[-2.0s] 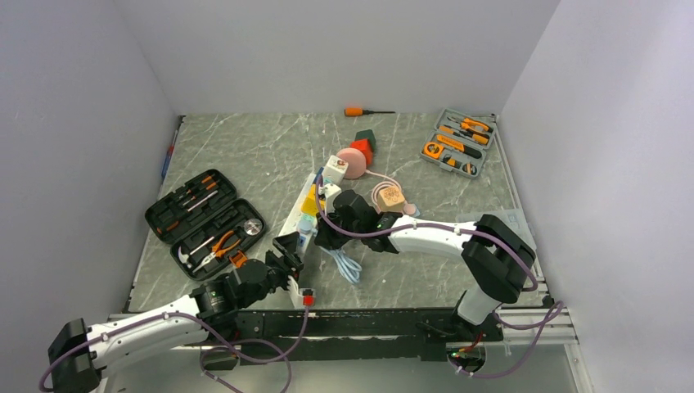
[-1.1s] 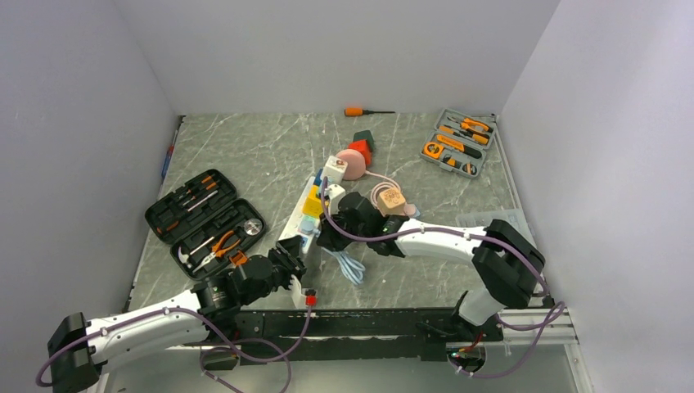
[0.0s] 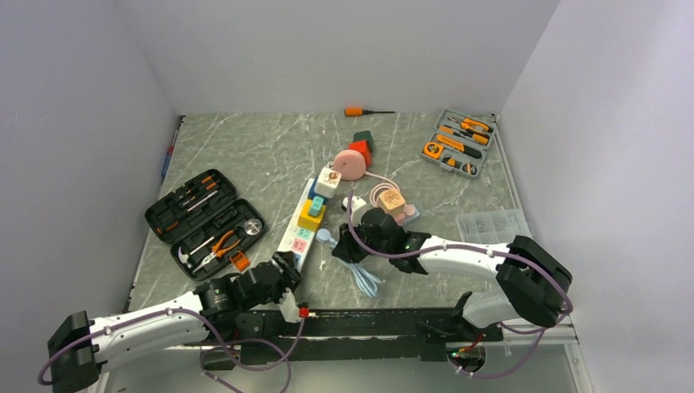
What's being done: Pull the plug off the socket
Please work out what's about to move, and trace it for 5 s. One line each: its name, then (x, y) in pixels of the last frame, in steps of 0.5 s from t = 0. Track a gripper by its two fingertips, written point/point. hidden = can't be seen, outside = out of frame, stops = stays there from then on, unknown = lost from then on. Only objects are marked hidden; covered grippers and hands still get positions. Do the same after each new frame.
light blue round plug: (324, 236) (318, 267) stops
robot's left gripper: (293, 254)/(284, 269) (290, 252)/(277, 276) (286, 243)/(274, 271) (308, 212)/(298, 245) (349, 188)/(351, 221) (369, 191)/(376, 221) (379, 163)/(392, 184) (378, 179)/(384, 208) (366, 203)/(378, 227) (380, 212)/(393, 235) (383, 210)/(396, 229)
robot's right gripper: (333, 251)/(336, 249) (331, 270)/(350, 259) (332, 245)/(356, 232) (370, 209)/(397, 204) (403, 204)/(431, 209) (421, 205)/(448, 218) (424, 208)/(447, 224) (421, 213)/(442, 230) (425, 211)/(445, 228) stops

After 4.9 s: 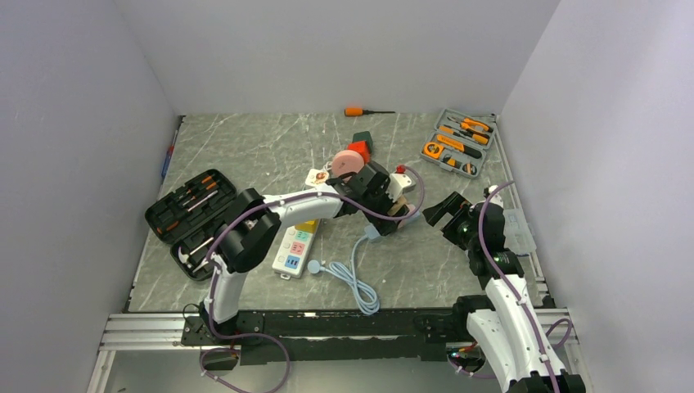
light blue power strip: (393, 223) (395, 221) (396, 205) (393, 195) (392, 193) (391, 193) (390, 192) (389, 190) (387, 188) (387, 188) (389, 196)
tan cube adapter: (396, 203) hidden (396, 174) hidden hidden hidden hidden hidden hidden hidden hidden
pink cube adapter: hidden (399, 214) (402, 195) (400, 184) (398, 182) (396, 182) (395, 181) (394, 179) (393, 178) stops
pink corded plug: (411, 210) (414, 208) (413, 190) (410, 179) (409, 177) (406, 177) (405, 176) (404, 173) (402, 172) (401, 172) (404, 179)
robot's left gripper: (381, 209)/(396, 231) (387, 210)/(399, 225) (384, 193)/(399, 206) (381, 184)/(397, 194) (381, 185)/(397, 194) (380, 186)/(396, 195) (379, 184)/(395, 193) (378, 180)/(394, 190) stops
robot's right gripper: (426, 210)/(447, 227) (427, 211)/(448, 228) (428, 205)/(446, 223) (421, 188)/(432, 206) (407, 183)/(415, 198) (400, 181)/(405, 192) (399, 181)/(403, 190) stops

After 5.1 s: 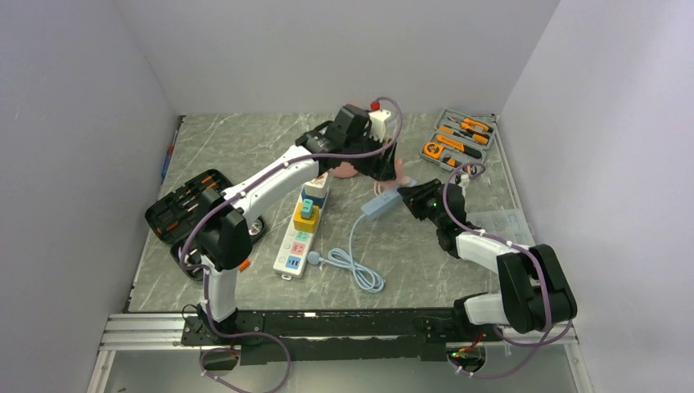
light blue power strip: (389, 199) (396, 209) (402, 216) (404, 219) (404, 219) (404, 220) (402, 217) (399, 214) (397, 211) stops
tan cube adapter: hidden (381, 149) hidden hidden hidden (367, 219) stops
pink cube adapter: (394, 172) (386, 164) hidden hidden hidden (346, 228) stops
pink corded plug: (404, 182) (413, 192) (417, 196) (418, 198) (418, 198) (418, 199) (414, 194) (410, 190) (406, 186) stops
robot's left gripper: (379, 169)/(396, 177) (377, 144)/(393, 158) (349, 193)/(354, 215) (350, 206)/(353, 228) (348, 220)/(350, 248) (360, 206)/(363, 235) (377, 177)/(381, 207) (399, 163)/(397, 193) (397, 176)/(393, 202) (394, 185)/(393, 187) (393, 182)/(393, 184)
robot's right gripper: (399, 190)/(402, 196) (407, 202)/(411, 208) (416, 206)/(420, 212) (418, 208)/(422, 213) (416, 208)/(421, 214) (416, 208)/(421, 213) (414, 208)/(419, 212) (410, 200)/(415, 203) (406, 196)/(411, 198) (402, 197)/(407, 199) (389, 194)/(399, 198)

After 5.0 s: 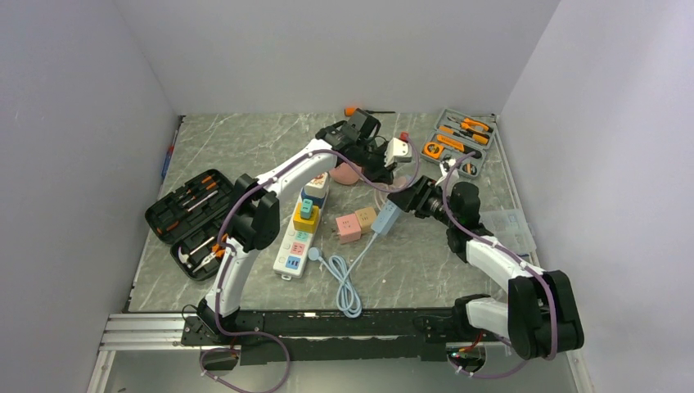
light blue round plug: (314, 254) (317, 253) (318, 252) (319, 252) (319, 252) (319, 253) (320, 253) (323, 249) (335, 241) stops
light blue power strip: (391, 211) (397, 216) (395, 218) (389, 215) (387, 215) (384, 214) (383, 210) (389, 204) (411, 203) (421, 202) (425, 205)
pink corded plug: (401, 185) (403, 188) (397, 190) (390, 187) (386, 188) (382, 188) (379, 184) (374, 183) hidden hidden hidden
red and dark green cube adapters: hidden hidden hidden hidden (366, 156) (367, 157) (367, 157) (367, 157) hidden hidden (331, 141)
robot's left gripper: (394, 182)/(393, 184) (394, 179)/(394, 183) (390, 175)/(385, 202) (389, 181)/(381, 201) (382, 190)/(380, 195) (376, 194)/(375, 195) (374, 191)/(374, 192) (370, 193)/(369, 194) (373, 193)/(372, 194) (382, 173)/(382, 174) (379, 168)/(379, 170)
robot's right gripper: (388, 195)/(398, 198) (393, 203)/(399, 206) (387, 203)/(392, 203) (380, 199)/(384, 199) (376, 202)/(380, 201) (373, 203)/(377, 201) (371, 200)/(376, 199) (387, 196)/(392, 196) (404, 193)/(411, 194) (413, 190)/(432, 198) (394, 202)/(417, 207)

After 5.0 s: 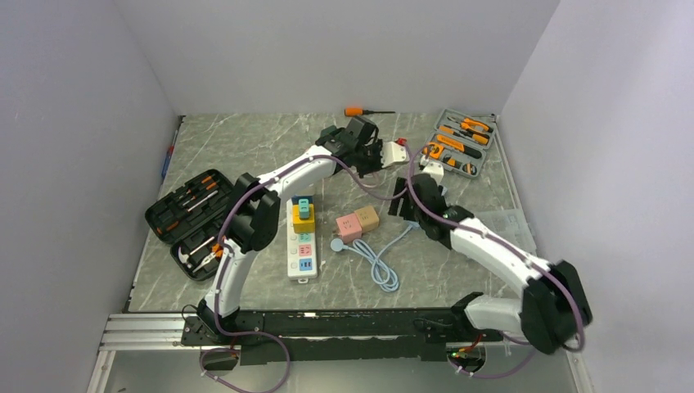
light blue round plug: (337, 245) (337, 245) (337, 245) (339, 246) (357, 247) (361, 249) (365, 247) (403, 226) (410, 224) hidden hidden
light blue power strip: (425, 205) (427, 205) (427, 205) (430, 207) (432, 202) (432, 202) (432, 201) (439, 190) stops
robot's left gripper: (378, 167)/(379, 170) (364, 165)/(372, 189) (327, 135)/(342, 159) (277, 184)/(295, 202) (260, 189)/(280, 211) (253, 198)/(271, 224) (252, 199)/(270, 225) (251, 196)/(269, 222) (251, 196)/(269, 222) (249, 196)/(267, 223) (247, 201)/(265, 229)
robot's right gripper: (393, 203)/(416, 207) (382, 245)/(404, 245) (370, 253)/(394, 248) (364, 255)/(380, 250) (395, 259)/(400, 260) (423, 233)/(431, 237) (376, 261)/(378, 261) (407, 251)/(408, 251) (404, 229)/(417, 236) (363, 221)/(387, 228) (355, 207)/(378, 211)

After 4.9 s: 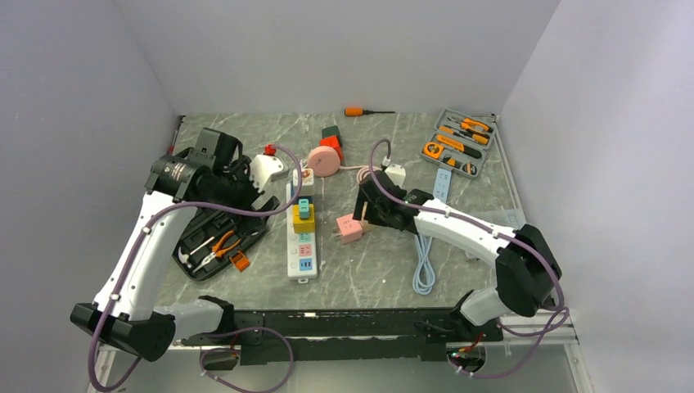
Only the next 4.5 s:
tan cube adapter: (367, 218) (367, 219) hidden hidden (363, 230) (359, 224) (360, 222) (359, 220) (345, 220) (321, 213)
pink cube adapter: (349, 227) (349, 228) (351, 233) hidden (376, 242) (376, 238) (376, 237) (375, 235) (360, 233) (338, 225)
robot's left gripper: (248, 200)/(265, 228) (244, 201)/(262, 230) (242, 201)/(260, 230) (241, 203)/(259, 232) (241, 203)/(258, 233) (243, 213)/(259, 248) (252, 211)/(264, 248) (260, 214)/(269, 253) (273, 220)/(274, 257) (300, 223)/(290, 249)
robot's right gripper: (358, 213)/(382, 218) (347, 204)/(358, 204) (333, 217)/(337, 217) (354, 244)/(360, 243) (348, 230)/(378, 220) (365, 230)/(394, 222) (362, 244)/(388, 235) (367, 242)/(386, 236) (351, 245)/(367, 235) (331, 236)/(343, 223)

